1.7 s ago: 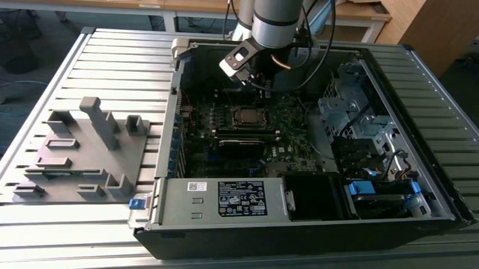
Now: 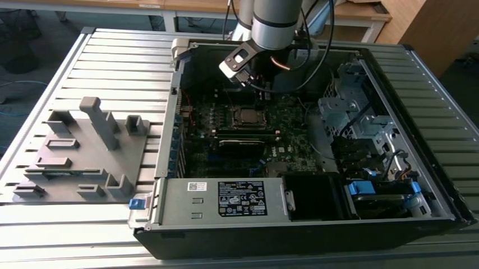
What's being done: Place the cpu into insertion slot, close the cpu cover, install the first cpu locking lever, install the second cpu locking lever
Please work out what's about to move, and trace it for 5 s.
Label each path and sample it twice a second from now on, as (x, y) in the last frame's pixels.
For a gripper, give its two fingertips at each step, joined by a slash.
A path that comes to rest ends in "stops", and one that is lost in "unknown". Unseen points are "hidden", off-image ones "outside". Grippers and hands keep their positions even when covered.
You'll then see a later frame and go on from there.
metal cpu locking lever: (264, 102) (264, 102) (264, 105) (264, 107) (264, 109) (264, 110) stops

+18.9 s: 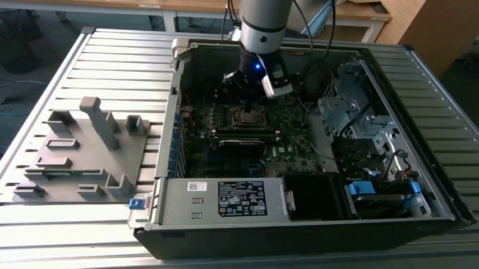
gripper: (249, 110)/(249, 110) (249, 108)/(249, 108) (249, 106)/(249, 106) (249, 104)/(249, 104) (249, 104)/(249, 104) (246, 104)/(246, 104) (241, 104)/(241, 104) (237, 104)/(236, 104) stops

